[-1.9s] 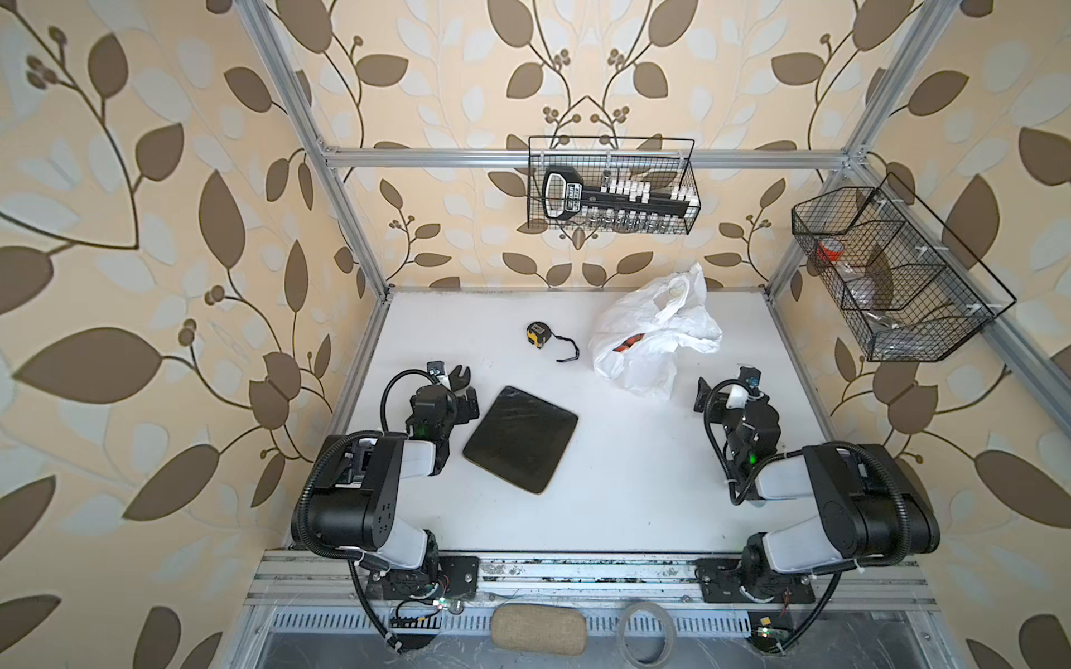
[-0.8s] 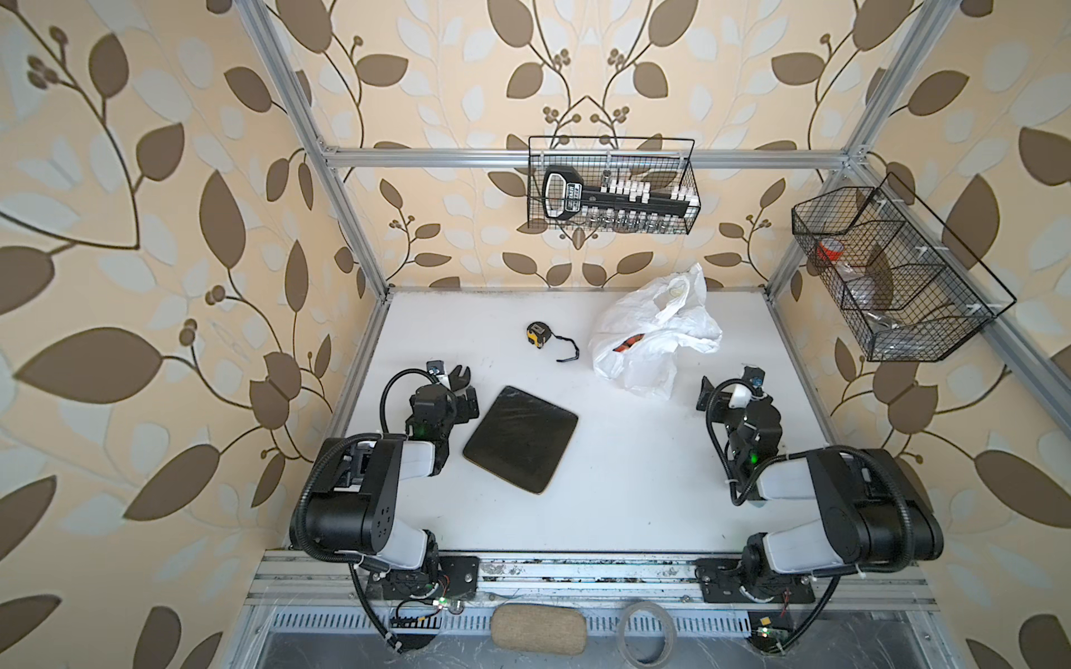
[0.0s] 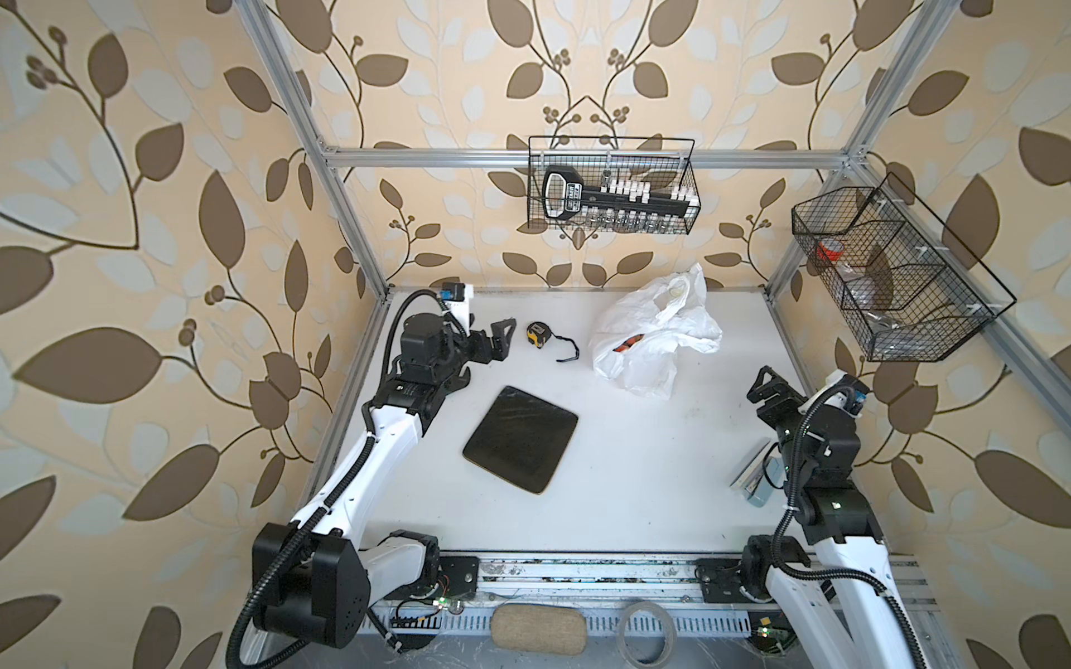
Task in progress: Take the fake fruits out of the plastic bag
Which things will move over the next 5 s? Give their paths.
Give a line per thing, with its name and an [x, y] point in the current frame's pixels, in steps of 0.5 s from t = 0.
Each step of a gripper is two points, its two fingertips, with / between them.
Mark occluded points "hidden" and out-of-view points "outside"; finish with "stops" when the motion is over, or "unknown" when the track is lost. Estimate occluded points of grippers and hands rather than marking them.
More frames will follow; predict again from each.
white plastic bag: [654, 333] [654, 333] [654, 333] [653, 333] [651, 334] [648, 338] [648, 338] [656, 342] [663, 358] [667, 368] [673, 366]
large red fake strawberry: hidden hidden hidden hidden [616, 345] [614, 349] [614, 355] [618, 359] [625, 365] stops
yellow fake lemon with leaves: hidden hidden hidden hidden hidden hidden [626, 365] [637, 364] [649, 367] stops
robot's left gripper: [472, 318]/[510, 323] [577, 314]/[614, 332] [637, 300]/[675, 318] [647, 297]/[686, 315] [646, 298]/[670, 310] [646, 310]/[647, 310] [643, 309]/[644, 309] [633, 303]/[634, 303] [594, 320]/[595, 320] [597, 334]/[598, 334] [603, 328]/[604, 328]
robot's right gripper: [764, 369]/[799, 397] [746, 366]/[774, 396] [707, 314]/[719, 339] [695, 332]/[698, 337] [700, 349]/[701, 349] [709, 359]/[735, 381] [686, 338]/[699, 370] [697, 353]/[697, 354] [737, 421]/[740, 425] [763, 378]/[795, 407] [750, 317]/[770, 327]

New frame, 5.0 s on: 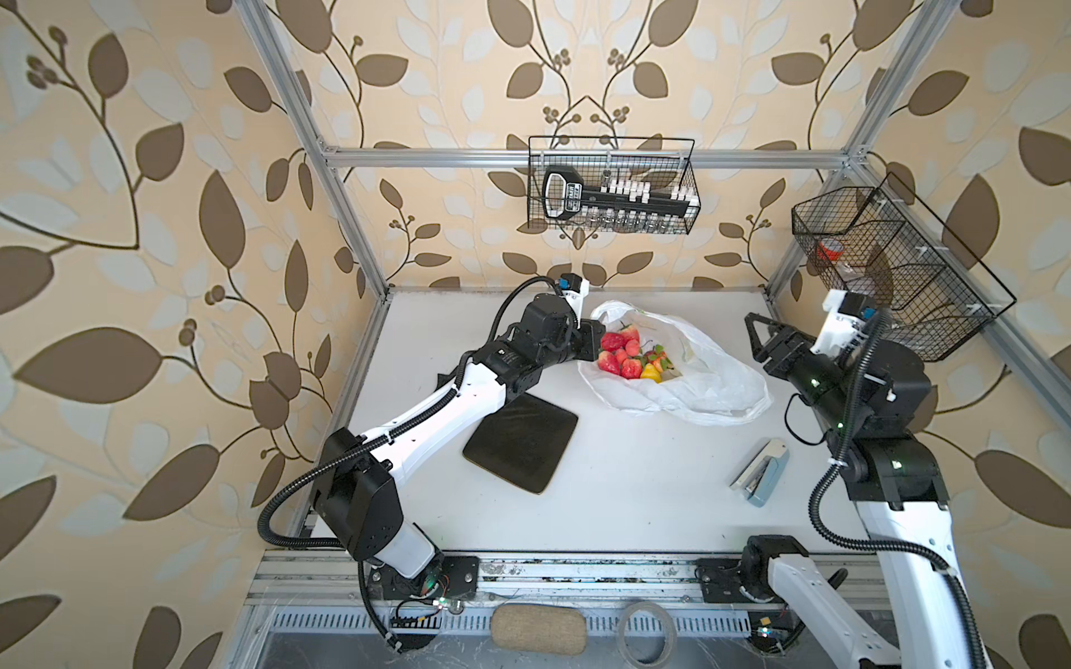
white plastic bag: [673, 366] [672, 364] [668, 366] [657, 380] [645, 382] [639, 372] [641, 362] [647, 356] stops
large red fake strawberry: [629, 368] [628, 371] [628, 375] [632, 377] [621, 373] hidden [606, 363] [607, 367] hidden hidden [607, 370]
cluster of red fake strawberries: [621, 341] [619, 343] [616, 348] [622, 360] [620, 360] [611, 352] [611, 346] [613, 345] [609, 341] hidden [591, 355]
robot's left gripper: [603, 328]/[604, 328] [603, 327]/[604, 327] [598, 332]/[599, 332] [594, 345]/[595, 345] [596, 358]/[597, 358] [596, 360]/[597, 360] [593, 351]/[594, 351] [595, 336]/[596, 336] [595, 344]/[596, 344] [591, 350]/[592, 350] [579, 349]/[580, 350]
robot's right gripper: [750, 317]/[770, 327] [631, 346]/[645, 346] [641, 382]/[654, 382] [652, 425]/[670, 426] [628, 377]/[647, 379] [606, 368]/[627, 365] [600, 368]/[621, 363] [608, 370]/[627, 355] [592, 366]/[607, 347] [580, 372]/[592, 355] [589, 368]/[598, 355]

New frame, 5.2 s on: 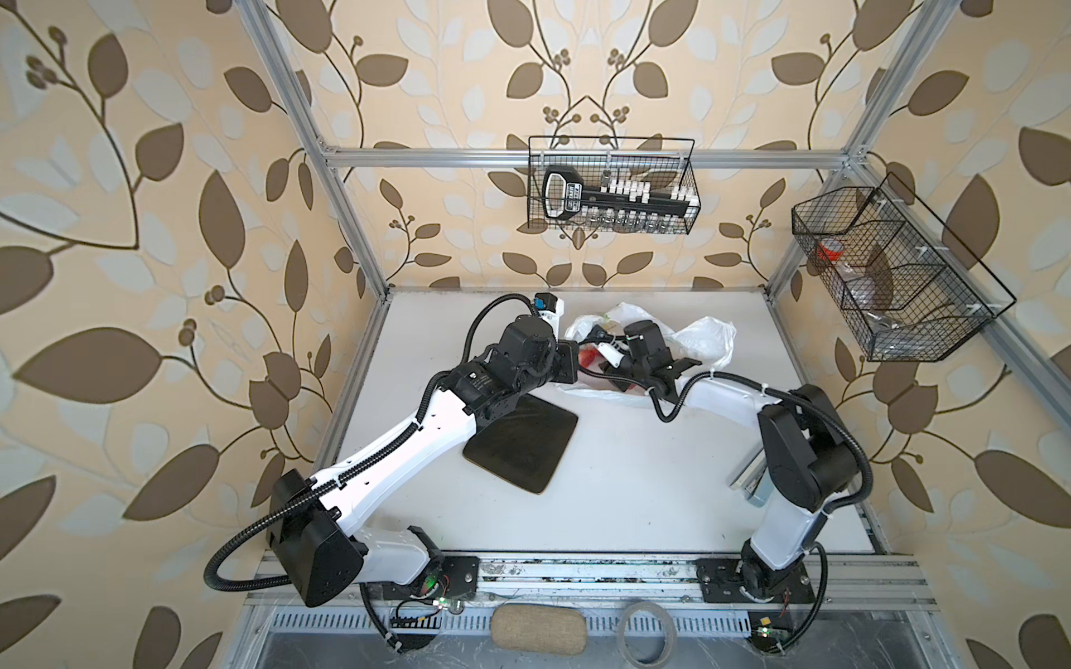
white plastic bag: [649, 351] [641, 366] [641, 366] [636, 365] [630, 366] [633, 375] [633, 376] stops
large red fake strawberry: [607, 370] [624, 376] [625, 380] [612, 397] [575, 427] hidden hidden [534, 447] stops
small pink fake peach: hidden [629, 355] [622, 361] [604, 376] hidden hidden hidden [535, 418] stops
cluster of red fake strawberries: [591, 355] hidden hidden [636, 353] stops
robot's right gripper: [600, 365]/[611, 353] [626, 373]/[639, 363] [626, 365]/[639, 356] [604, 373]/[614, 359] [551, 435]/[556, 419] [525, 435]/[530, 419] [517, 438]/[527, 410] [520, 437]/[534, 400] [543, 438]/[558, 402] [592, 386]/[621, 366] [645, 357]/[680, 359]

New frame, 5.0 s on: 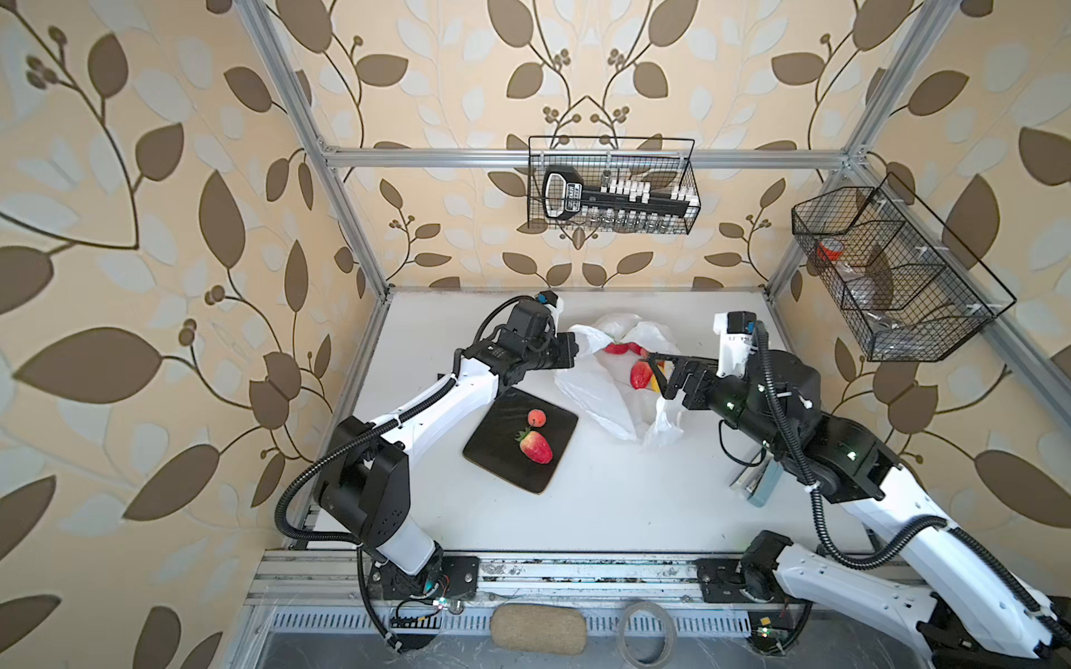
white plastic bag: [624, 378] [626, 378] [642, 381] [665, 382] [674, 373] [680, 370] [675, 371] [670, 371] [666, 370] [661, 364] [661, 355]
robot's left gripper: [577, 348]/[577, 348] [581, 349]/[582, 349] [590, 355]/[591, 354] [603, 372]/[603, 372] [617, 353]/[618, 353] [618, 354]/[619, 354] [618, 354]/[618, 354] [614, 352]/[615, 351] [607, 358]/[608, 358] [600, 367]/[601, 367] [599, 369]/[600, 369]
robot's right gripper: [648, 358]/[686, 361] [652, 398]/[698, 406] [703, 423]/[711, 426] [726, 441]/[737, 451] [754, 385]/[789, 415] [775, 350]/[816, 377] [706, 344]/[735, 351] [637, 391]/[664, 376] [659, 386]/[681, 377] [657, 379]/[680, 373] [648, 368]/[673, 360]

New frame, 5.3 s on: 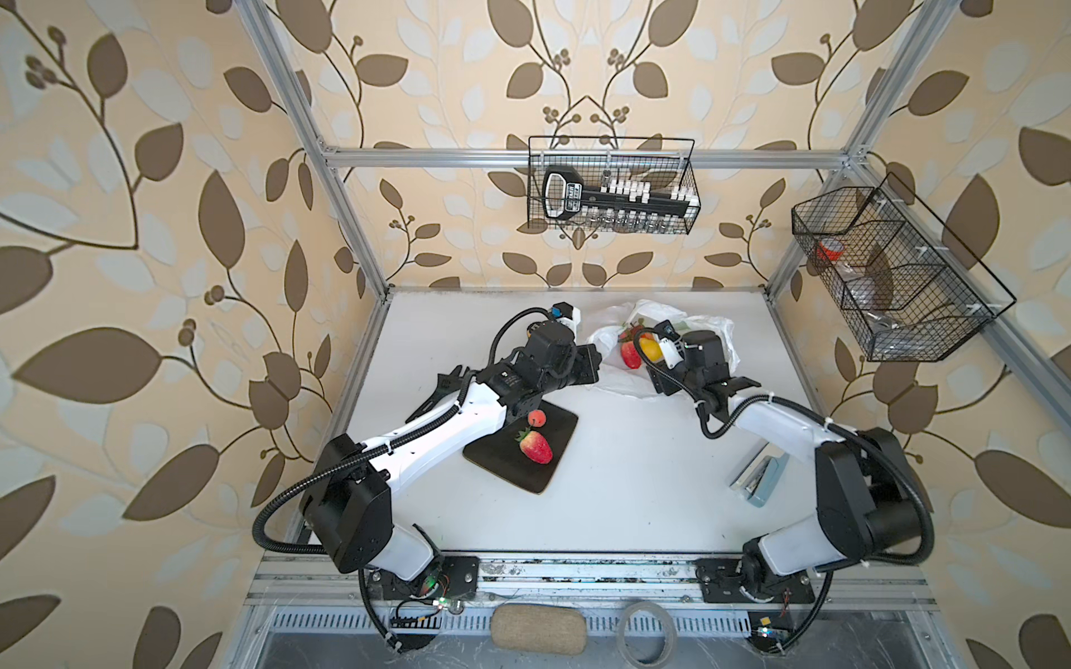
white plastic bag: [661, 350] [662, 345] [664, 345] [664, 348] [663, 350] [655, 351] [634, 346] stops
yellow fake lemon with leaves: [649, 346] [646, 341] [645, 338] hidden hidden [646, 351] [650, 369] [663, 383] [639, 405] [577, 432] [557, 416]
robot's left gripper: [598, 357]/[599, 357] [599, 344]/[599, 344] [601, 346]/[602, 346] [598, 348]/[599, 348] [596, 345]/[596, 345] [590, 344]/[591, 344] [587, 335]/[588, 335] [586, 329]/[587, 328] stops
robot's right gripper: [648, 369]/[675, 355] [646, 367]/[662, 345] [641, 365]/[655, 344] [643, 362]/[656, 343] [645, 357]/[654, 345] [644, 356]/[654, 343] [647, 373]/[656, 358] [655, 387]/[664, 371] [647, 422]/[652, 403] [579, 444]/[585, 426] [558, 429]/[569, 417]

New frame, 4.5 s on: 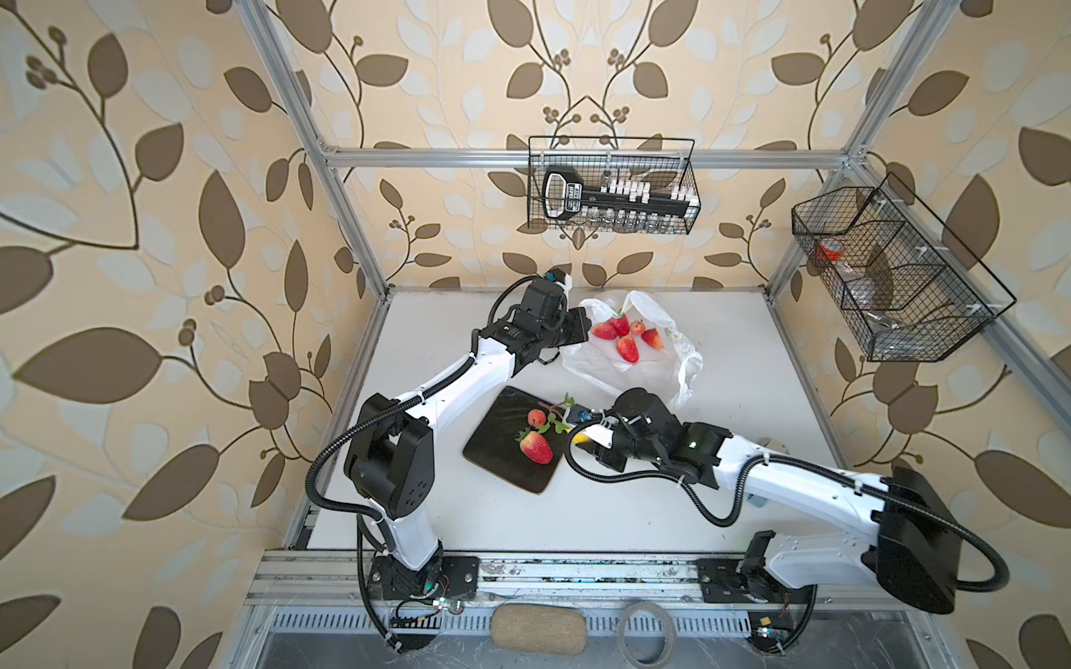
yellow fake lemon with leaves: [577, 432] [557, 416] stops
robot's left gripper: [588, 324]/[591, 323] [589, 324]/[590, 324] [588, 326]/[589, 326] [587, 325]/[589, 325] [587, 325]/[589, 325] [586, 331]/[587, 330] [584, 330]/[585, 330] [583, 335]/[584, 335] [601, 344]/[602, 344] [598, 347]/[599, 347] [597, 354]/[598, 354]
robot's right gripper: [579, 444]/[585, 426] [558, 429]/[569, 417] [551, 436]/[568, 421] [558, 443]/[583, 418] [594, 429]/[615, 405] [612, 360]/[632, 356] [607, 372]/[626, 360] [629, 367]/[645, 352] [622, 372]/[643, 357] [620, 367]/[643, 349] [610, 361]/[629, 344]

